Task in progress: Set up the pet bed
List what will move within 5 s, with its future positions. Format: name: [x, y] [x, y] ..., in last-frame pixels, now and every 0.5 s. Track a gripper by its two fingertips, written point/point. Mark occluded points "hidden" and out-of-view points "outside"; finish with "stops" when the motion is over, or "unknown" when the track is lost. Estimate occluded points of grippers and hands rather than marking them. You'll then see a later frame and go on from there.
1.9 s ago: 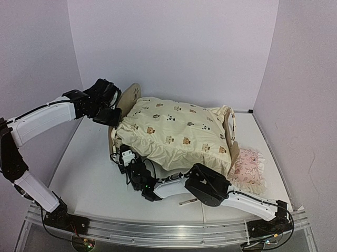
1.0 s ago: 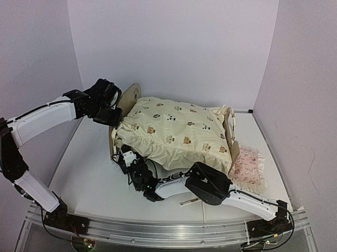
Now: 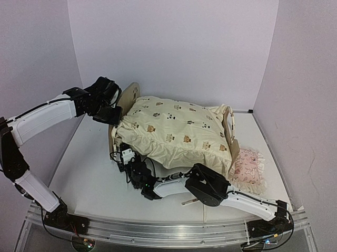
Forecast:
wooden pet bed frame: [173, 133] [173, 132] [173, 132] [174, 132] [177, 133] [179, 135] [179, 138] stops
cream bear-print cushion with ties: [175, 132] [174, 131] [175, 131] [176, 131] [178, 132] [180, 134] [179, 136] stops
robot's left gripper: [116, 118]/[118, 119] [116, 117]/[118, 117] [117, 116]/[119, 116] [118, 116]/[119, 116] [121, 118]/[123, 118] [124, 122]/[125, 122] [122, 129]/[124, 130] [123, 127]/[126, 127] [125, 124]/[127, 125] [117, 123]/[132, 124] [106, 146]/[118, 145]
robot's right gripper: [123, 147]/[125, 146] [120, 149]/[131, 145] [121, 147]/[124, 145] [123, 147]/[123, 147] [134, 153]/[134, 153] [132, 168]/[132, 168] [130, 178]/[130, 178] [125, 187]/[126, 187] [121, 187]/[121, 187] [124, 195]/[124, 195] [121, 193]/[121, 193]

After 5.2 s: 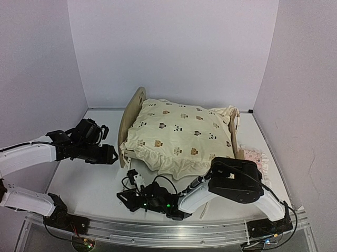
robot's left gripper: [106, 158]/[117, 157] [115, 165]/[126, 165] [121, 167]/[131, 166] [119, 166]/[129, 165] [110, 168]/[119, 167] [110, 168]/[119, 168] [110, 167]/[118, 167] [111, 168]/[119, 167] [112, 169]/[120, 169] [114, 172]/[122, 173] [117, 173]/[126, 174]
robot's right gripper: [118, 195]/[121, 193] [127, 200]/[136, 195] [130, 203]/[136, 199] [137, 202]/[143, 197] [128, 177]/[136, 173] [130, 174]/[141, 168] [132, 167]/[140, 164] [141, 169]/[141, 169] [134, 175]/[136, 174] [133, 196]/[142, 193] [134, 194]/[144, 189]

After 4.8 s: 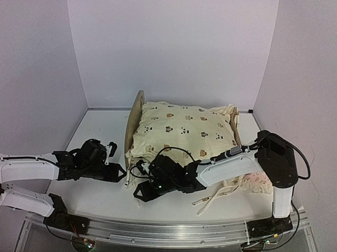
robot's left gripper: [117, 173]/[125, 174] [115, 173]/[124, 173] [114, 173]/[122, 173] [113, 173]/[121, 173] [113, 172]/[121, 172] [113, 172]/[121, 172] [113, 172]/[121, 173] [114, 173]/[122, 174] [114, 174]/[122, 174] [115, 172]/[123, 173] [122, 170]/[130, 170]
robot's right gripper: [135, 195]/[144, 191] [137, 188]/[145, 183] [135, 177]/[142, 173] [135, 174]/[143, 170] [140, 179]/[147, 176] [150, 184]/[161, 179] [154, 187]/[164, 184] [148, 190]/[157, 188] [148, 193]/[154, 191] [150, 193]/[150, 193] [153, 193]/[153, 193]

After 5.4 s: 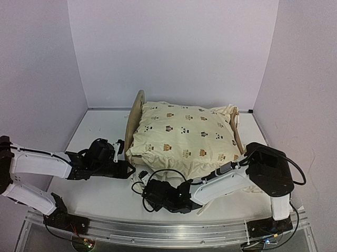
robot's left gripper: [127, 170]/[135, 170] [130, 172]/[135, 172] [133, 173]/[133, 173] [132, 172]/[132, 172] [130, 172]/[130, 172] [129, 170]/[131, 170] [118, 169]/[127, 168] [112, 163]/[118, 161] [116, 162]/[120, 161] [117, 162]/[120, 161] [117, 165]/[120, 163]
robot's right gripper: [153, 191]/[153, 191] [150, 187]/[151, 187] [149, 185]/[150, 185] [139, 169]/[139, 169] [135, 170]/[135, 170] [129, 169]/[129, 169] [125, 164]/[125, 164] stops

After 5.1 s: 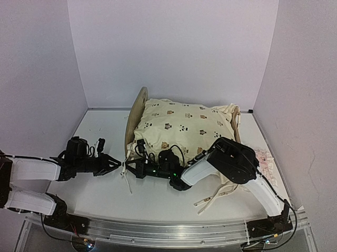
robot's left gripper: [118, 165]/[120, 163] [119, 164]/[121, 163] [119, 164]/[121, 163] [120, 163]/[121, 162] [121, 162]/[121, 162] [120, 160]/[120, 160] [116, 158]/[116, 158] [114, 157]/[114, 157] [113, 159]/[114, 159] [113, 172]/[119, 168] [119, 173]/[123, 170]
robot's right gripper: [125, 163]/[125, 163] [124, 163]/[125, 163] [124, 163]/[125, 163] [124, 163]/[124, 163] [124, 163]/[124, 163] [124, 163]/[126, 162] [124, 165]/[129, 163] [124, 168]/[129, 165] [119, 182]/[125, 178] stops

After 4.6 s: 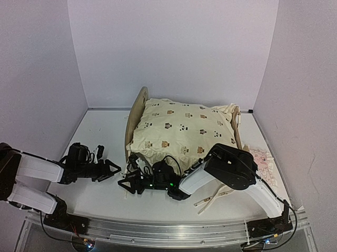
robot's left gripper: [113, 173]/[120, 169] [120, 172]/[124, 170] [123, 171]/[123, 171] [121, 166]/[121, 166] [120, 163]/[120, 163] [119, 162]/[119, 162] [118, 150]/[118, 150] [116, 130]/[116, 130] [100, 130]/[100, 130] [91, 130]/[98, 125] [103, 108]/[117, 104]
robot's right gripper: [120, 182]/[125, 177] [120, 182]/[125, 177] [120, 182]/[125, 177] [129, 187]/[136, 180] [120, 187]/[128, 181] [119, 183]/[123, 181] [131, 185]/[131, 185] [158, 181]/[158, 181] [158, 178]/[158, 178] [158, 184]/[164, 181] [163, 166]/[182, 158]

